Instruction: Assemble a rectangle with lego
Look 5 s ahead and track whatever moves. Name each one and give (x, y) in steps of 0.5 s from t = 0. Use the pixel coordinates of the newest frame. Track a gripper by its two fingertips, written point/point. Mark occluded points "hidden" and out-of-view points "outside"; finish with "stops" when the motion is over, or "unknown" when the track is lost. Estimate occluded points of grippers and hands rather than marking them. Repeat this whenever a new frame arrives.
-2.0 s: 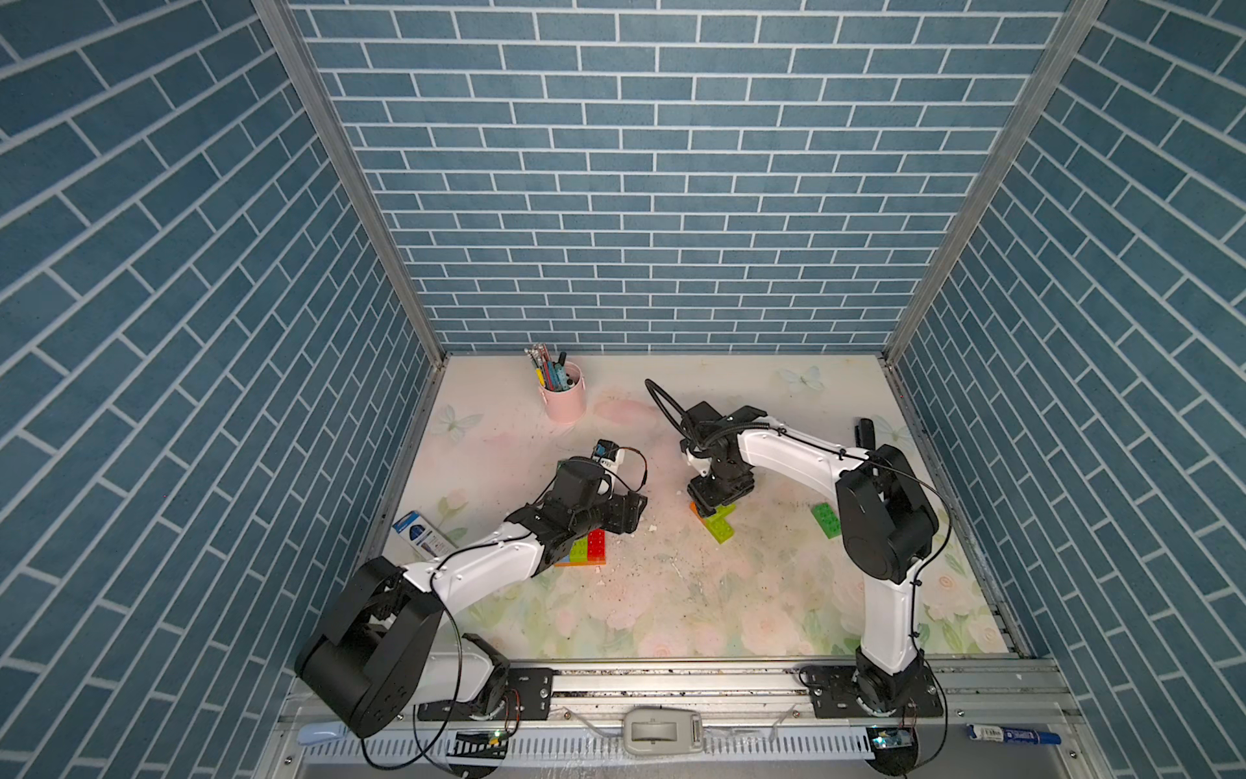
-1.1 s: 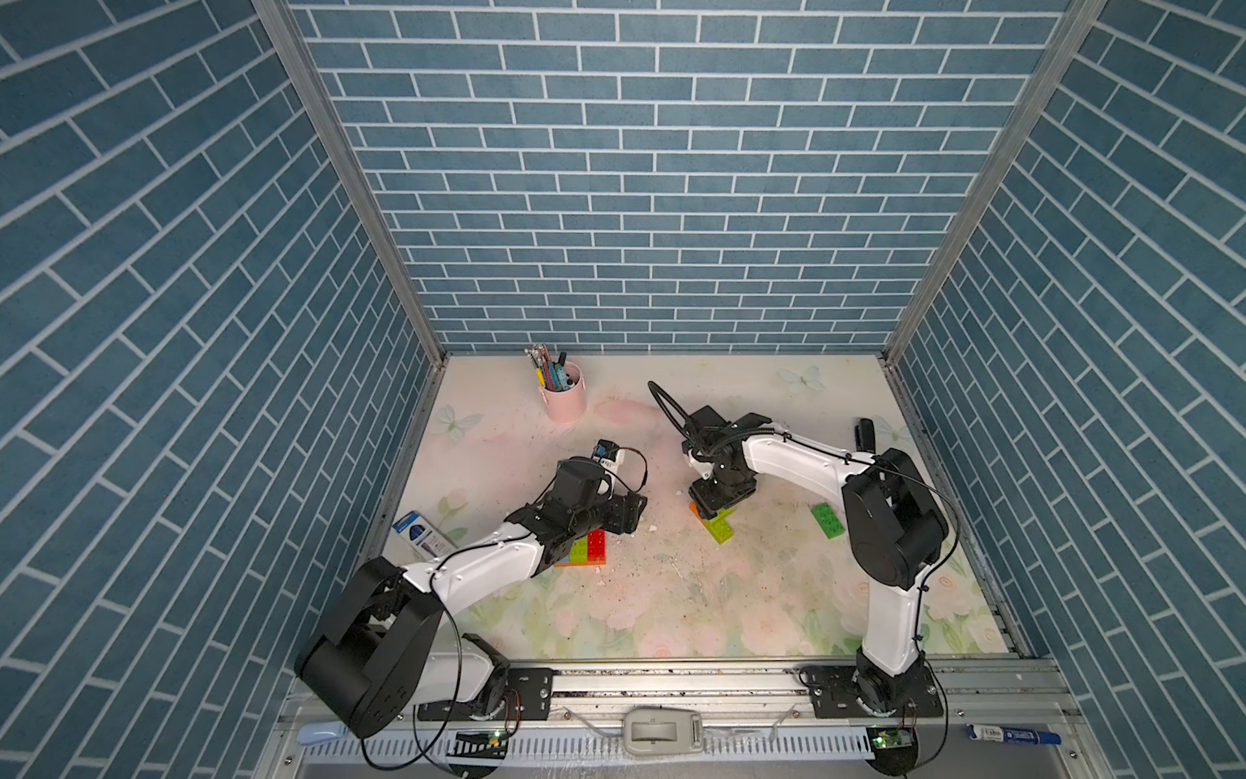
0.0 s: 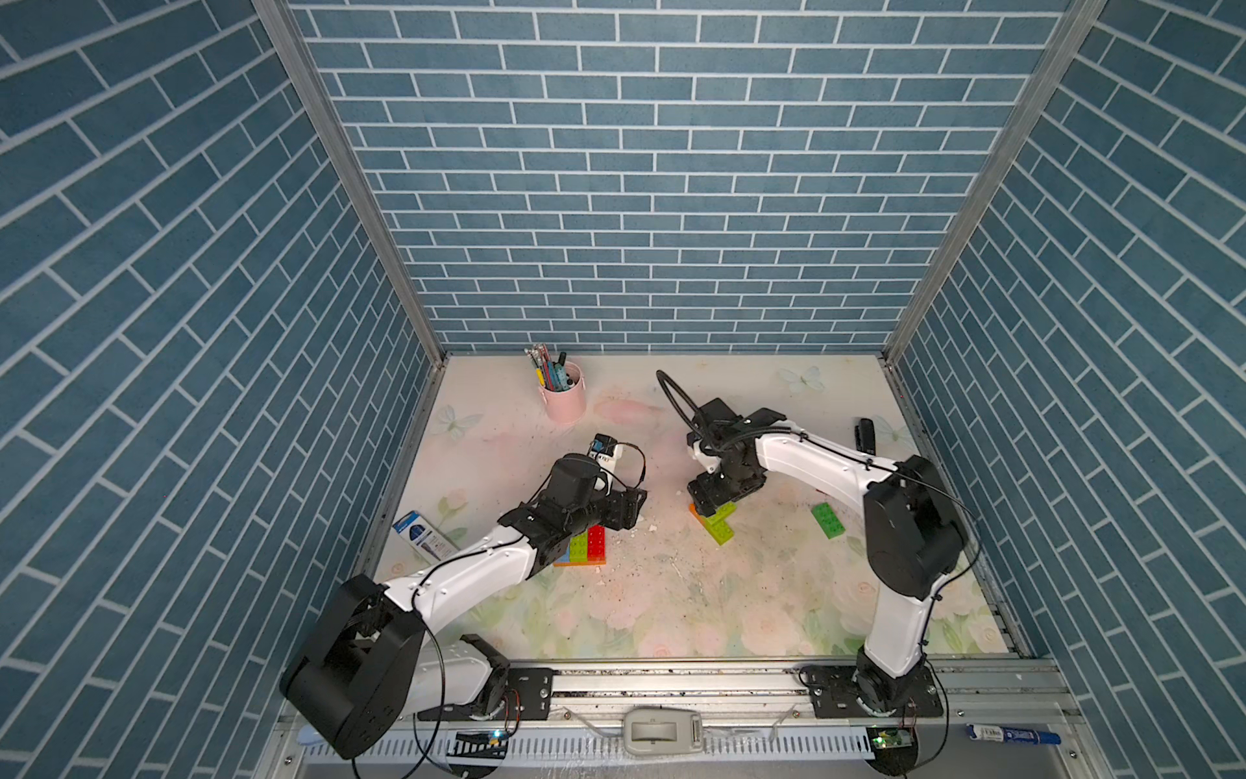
robot's left gripper: (614, 485)/(646, 495) (683, 493)/(715, 517) (680, 492)/(713, 516) (671, 491)/(704, 515) (669, 494)/(702, 518) (667, 494)/(700, 517) (608, 487)/(644, 501) stops
robot's right gripper: (701, 508)/(734, 492) (818, 511)/(858, 529) (777, 512)/(808, 530) (797, 512)/(841, 522) (793, 512)/(828, 515) (793, 512)/(824, 513) (718, 484)/(743, 468) (700, 495)/(721, 479) (695, 503)/(715, 486) stops

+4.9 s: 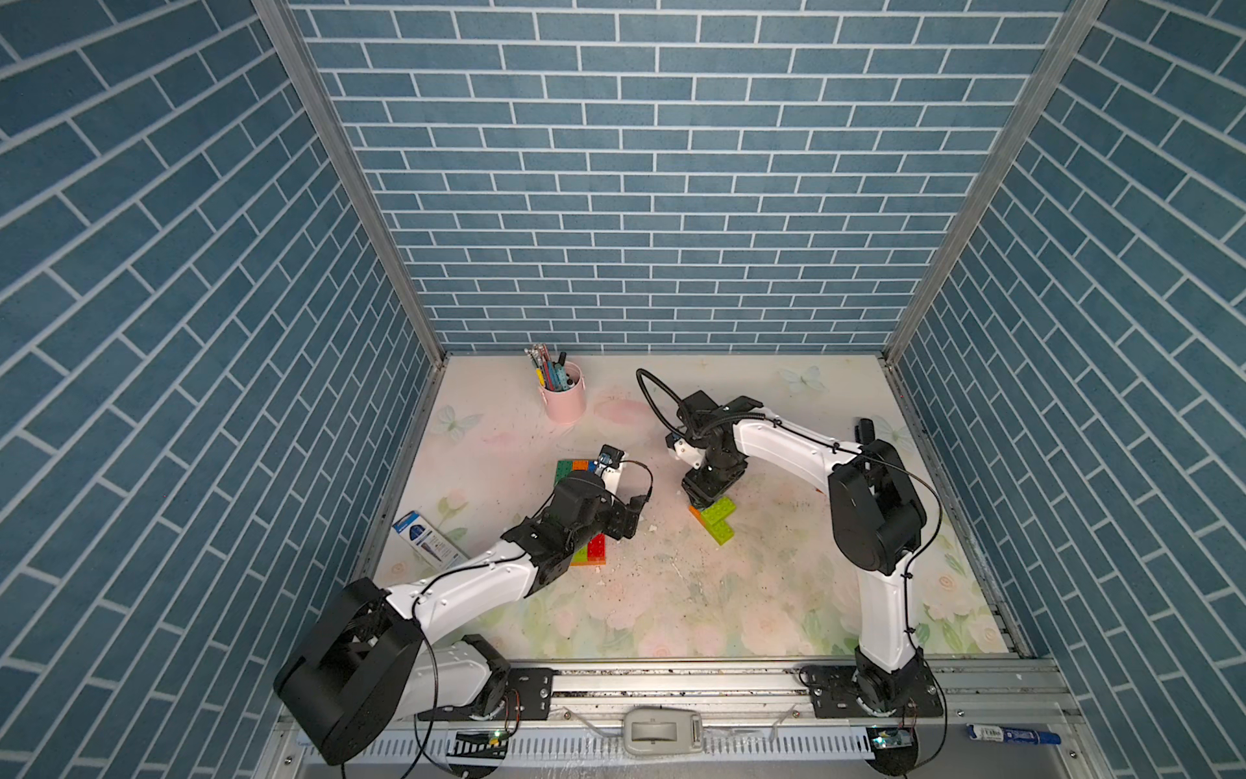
robot's right gripper: (696, 505)/(715, 487) (696, 506)/(717, 489) (695, 507)/(717, 490) (695, 508)/(717, 492) (696, 509)/(719, 494) (697, 511)/(721, 496) (695, 507)/(720, 493) (694, 510)/(724, 493) (704, 475)/(737, 463) (702, 491)/(732, 477) (701, 501)/(729, 488)

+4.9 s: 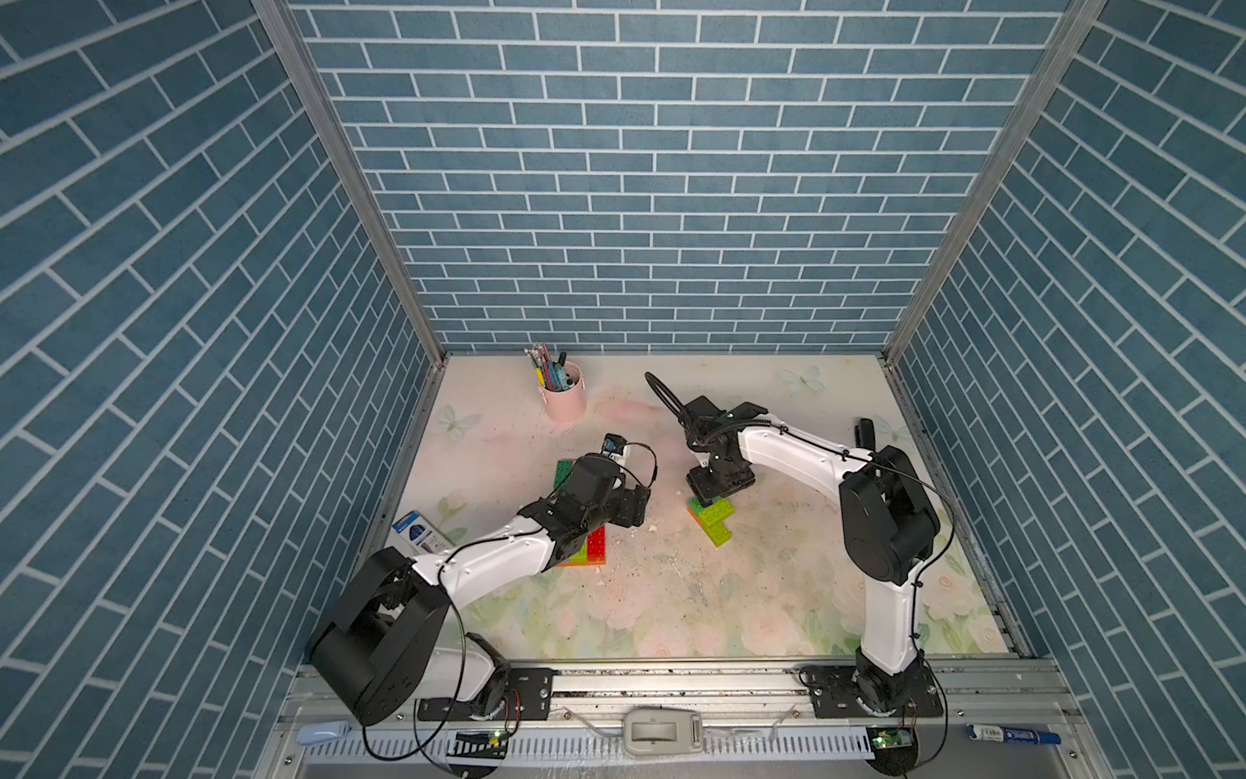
red lego brick: hidden (827, 479) (827, 479) hidden (800, 467) (799, 467) (798, 467) (794, 471) hidden hidden hidden
robot's left gripper: (614, 483)/(649, 492) (636, 477)/(671, 491) (693, 490)/(726, 514) (688, 491)/(721, 515) (702, 480)/(739, 507) (705, 482)/(740, 509) (699, 485)/(731, 509) (645, 480)/(685, 506) (641, 528)/(675, 561) stops
robot's right gripper: (701, 502)/(729, 489) (761, 463)/(797, 459) (817, 471)/(849, 483) (770, 470)/(797, 482) (784, 455)/(822, 458) (784, 466)/(813, 466) (785, 467)/(813, 466) (777, 473)/(806, 469) (726, 533)/(750, 517) (715, 537)/(738, 520) (715, 535)/(738, 518)

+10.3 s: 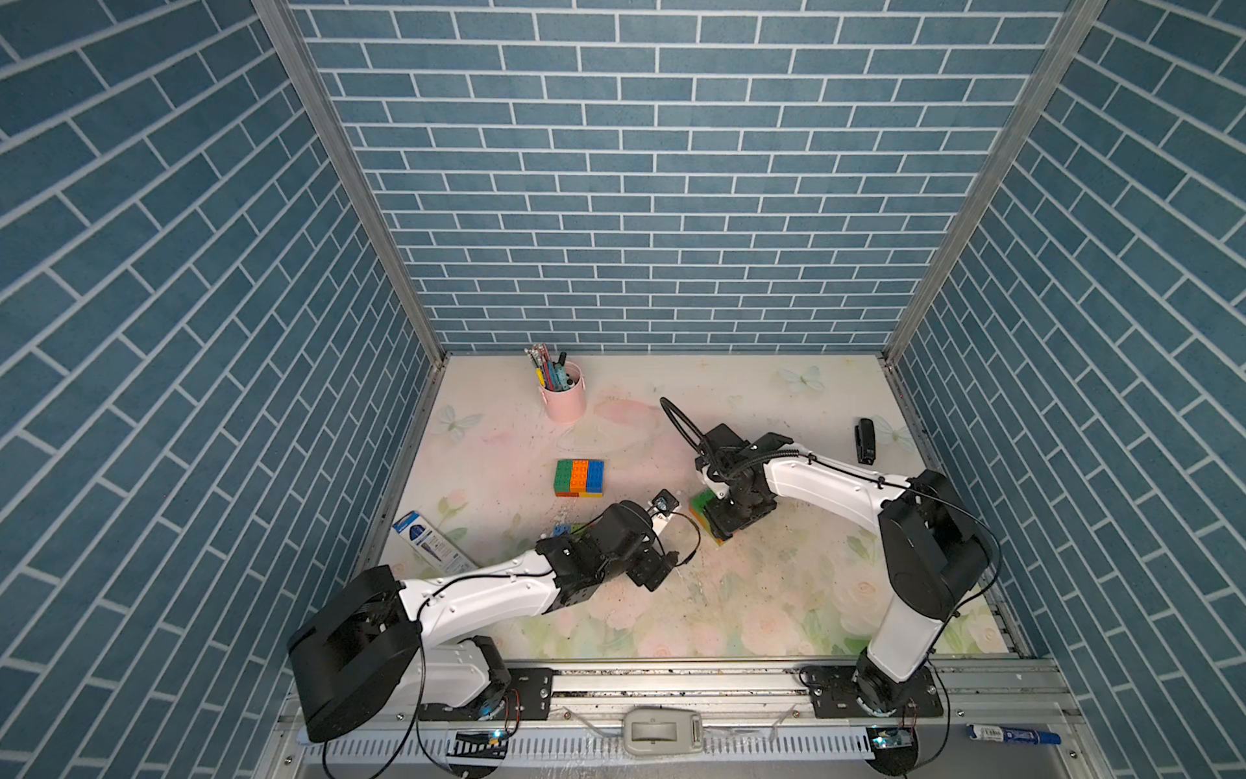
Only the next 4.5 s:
dark green lego brick: (705, 499) (705, 499) (705, 499) (705, 499) (705, 499) (705, 499) (707, 497) (709, 497) (683, 495) (663, 495)
red lego brick: hidden hidden hidden hidden hidden hidden (726, 524) (728, 526) (714, 497) (697, 495)
lime green lego brick: (716, 510) (716, 510) (716, 510) (716, 510) (716, 510) (716, 510) (716, 510) (716, 510) (697, 496) (679, 494)
orange and lime lego base: (713, 518) (713, 518) (713, 518) (713, 518) (713, 518) (713, 518) (713, 518) (713, 518) (698, 505) (679, 504)
robot's left gripper: (643, 521)/(676, 555) (643, 520)/(676, 555) (643, 521)/(676, 555) (643, 520)/(676, 555) (641, 518)/(674, 552) (640, 517)/(674, 552) (606, 483)/(649, 503) (591, 478)/(636, 494) (587, 487)/(632, 502) (583, 488)/(627, 503)
robot's right gripper: (717, 533)/(741, 518) (724, 531)/(749, 516) (719, 533)/(743, 519) (718, 533)/(742, 518) (717, 535)/(742, 520) (716, 537)/(751, 517) (717, 535)/(751, 544) (703, 523)/(733, 541) (692, 481)/(721, 496) (674, 487)/(703, 500)

